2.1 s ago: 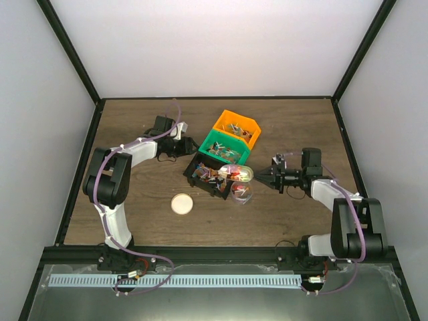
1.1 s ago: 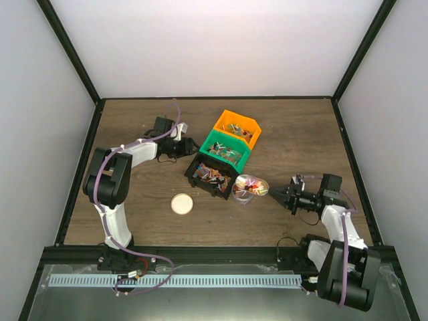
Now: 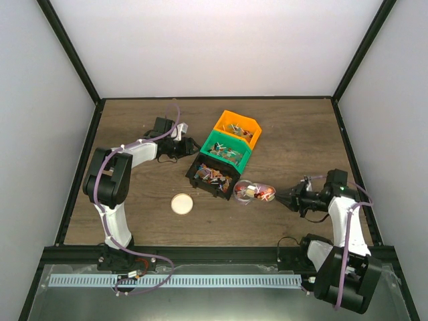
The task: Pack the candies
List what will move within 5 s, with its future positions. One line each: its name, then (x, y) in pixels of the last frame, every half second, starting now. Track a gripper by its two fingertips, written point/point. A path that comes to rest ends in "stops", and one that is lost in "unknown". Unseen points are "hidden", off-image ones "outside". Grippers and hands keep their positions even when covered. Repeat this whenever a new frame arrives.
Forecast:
metal scoop: (263, 193) (267, 194) (270, 191) (273, 180) (270, 163) (258, 152) (249, 146) (247, 150) (247, 152) stops
robot's left gripper: (192, 152)/(201, 149) (192, 152)/(201, 149) (193, 152)/(201, 149) (193, 151)/(202, 148) (186, 146)/(202, 143) (184, 149)/(195, 150) (190, 158)/(199, 161) (196, 166)/(202, 169) (197, 167)/(199, 168) stops
robot's right gripper: (276, 195)/(276, 197) (279, 196)/(279, 198) (282, 194)/(282, 196) (284, 192)/(285, 194) (279, 160)/(280, 162) (262, 143)/(263, 144) (255, 145)/(256, 147) (253, 145)/(254, 146) (250, 146)/(251, 147) (250, 144)/(251, 145) (247, 149)/(248, 150)

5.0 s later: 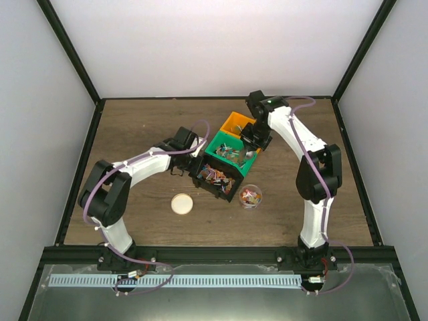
metal scoop: (245, 154) (237, 149) (232, 146) (242, 150) (242, 151) (229, 148) (224, 147) (227, 150) (232, 153) (235, 154) (240, 155)
green candy bin: (231, 152) (224, 147) (220, 144) (228, 148) (230, 149) (227, 147) (225, 146) (228, 149) (233, 152) stops
orange candy bin: (243, 130) (234, 125) (229, 122) (239, 125) (242, 127) (237, 124) (236, 123) (240, 126) (245, 130) stops
robot's left gripper: (200, 166)/(201, 166) (198, 165)/(200, 166) (192, 163)/(193, 163) (200, 164)/(201, 165) (202, 165)/(204, 165) (200, 164)/(201, 165) (198, 164)/(199, 164) (198, 164)/(200, 165) (201, 166)/(203, 166) stops
robot's right gripper: (247, 149)/(248, 150) (239, 148)/(241, 150) (233, 144)/(235, 146) (247, 144)/(248, 146) (247, 147)/(249, 148) (227, 148)/(228, 149) (226, 151)/(227, 152) (230, 153)/(231, 154) (235, 155)/(236, 157) (242, 158)/(243, 159) (247, 153)/(248, 155)

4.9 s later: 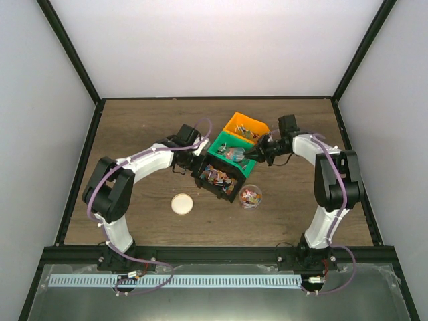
metal scoop: (238, 154) (247, 156) (236, 147) (245, 148) (244, 150) (227, 143) (227, 145) (227, 147) (228, 149) stops
green candy bin: (235, 152) (235, 152) (224, 144) (231, 146) (234, 148) (230, 145) (227, 144) (225, 144) (225, 145) (227, 146) (231, 148)
orange candy bin: (247, 131) (249, 131) (233, 121) (242, 124) (245, 126) (240, 122) (238, 122) (236, 122) (235, 122) (238, 124) (242, 126)
robot's right gripper: (244, 155)/(245, 156) (252, 156)/(253, 157) (238, 148)/(240, 149) (248, 147)/(250, 148) (247, 148)/(249, 149) (231, 146)/(232, 147) (238, 150)/(239, 151) (231, 152)/(232, 153) (232, 152)/(232, 153) (234, 152)/(235, 154) (238, 152)/(239, 154)

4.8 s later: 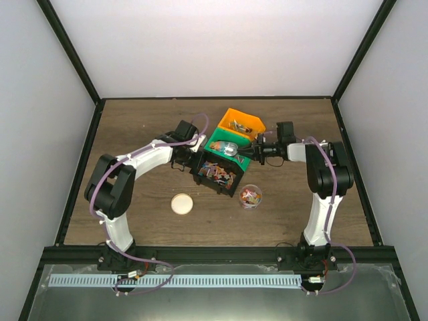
metal scoop: (229, 149) (233, 151) (232, 151) (232, 151) (235, 151) (238, 151) (244, 154) (252, 160) (255, 176) (256, 186) (259, 187)
robot's right gripper: (237, 151)/(237, 153) (241, 154)/(241, 156) (236, 152)/(236, 154) (239, 156)/(239, 158) (243, 153)/(243, 155) (248, 152)/(248, 154) (256, 153)/(256, 155) (265, 162)/(265, 164) (269, 180)/(268, 182) (270, 190)/(270, 191) (272, 191)/(271, 193)

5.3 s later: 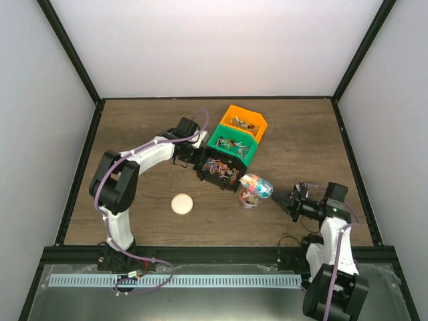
metal scoop: (260, 187) (261, 191) (261, 195) (265, 197) (268, 197) (270, 196) (272, 189) (273, 157) (265, 116) (260, 119) (254, 123)
robot's left gripper: (203, 160)/(205, 160) (203, 160)/(205, 160) (204, 160)/(205, 160) (204, 160)/(205, 160) (203, 160)/(204, 160) (203, 160)/(204, 160) (202, 159)/(204, 160) (201, 158)/(206, 159) (200, 130)/(210, 133) (204, 138)/(211, 140) (211, 138)/(212, 138)
robot's right gripper: (272, 194)/(272, 196) (273, 197)/(273, 198) (272, 201)/(272, 203) (276, 200)/(276, 202) (280, 199)/(280, 201) (281, 200)/(281, 202) (280, 195)/(281, 197) (282, 163)/(283, 165) (275, 120)/(276, 122) (267, 121)/(268, 123) (261, 123)/(262, 125)

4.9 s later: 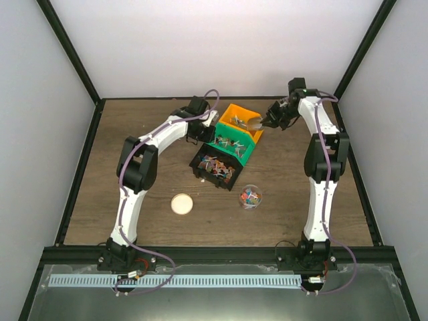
metal scoop: (255, 124) (245, 122) (233, 122) (236, 124) (238, 122) (240, 129) (257, 139) (261, 172) (258, 193) (260, 196) (263, 198)
robot's left gripper: (211, 138)/(212, 138) (211, 138)/(212, 138) (206, 138)/(208, 138) (206, 139)/(207, 139) (205, 139)/(207, 139) (206, 138)/(207, 138) (203, 138)/(207, 139) (201, 139)/(206, 139) stops
robot's right gripper: (262, 123)/(263, 125) (244, 125)/(245, 126) (238, 127)/(238, 129) (243, 127)/(243, 129) (248, 125)/(247, 127) (251, 132)/(251, 134) (269, 142)/(269, 144) (273, 178)/(273, 180) (269, 200)/(269, 202) (270, 202)/(270, 204) (278, 200)/(278, 202)

